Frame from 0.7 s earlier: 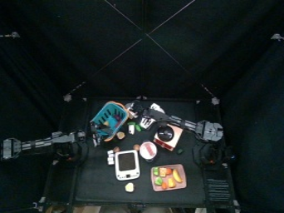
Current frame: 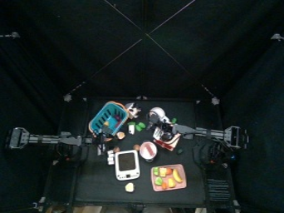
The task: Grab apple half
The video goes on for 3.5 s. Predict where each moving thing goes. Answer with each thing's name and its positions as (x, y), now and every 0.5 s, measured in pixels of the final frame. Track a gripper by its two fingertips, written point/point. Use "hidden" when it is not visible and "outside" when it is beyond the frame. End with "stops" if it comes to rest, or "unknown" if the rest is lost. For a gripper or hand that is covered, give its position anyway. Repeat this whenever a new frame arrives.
robot's left gripper: (118, 138)/(117, 149) (119, 149)/(117, 159) (116, 150)/(114, 160) (115, 153)/(113, 163) stops
robot's right gripper: (149, 131)/(153, 124) (145, 154)/(145, 145) (144, 182)/(142, 173) (135, 190)/(133, 180) (133, 195)/(131, 184) (132, 195)/(130, 184) (131, 195)/(129, 184) (130, 193)/(128, 182)

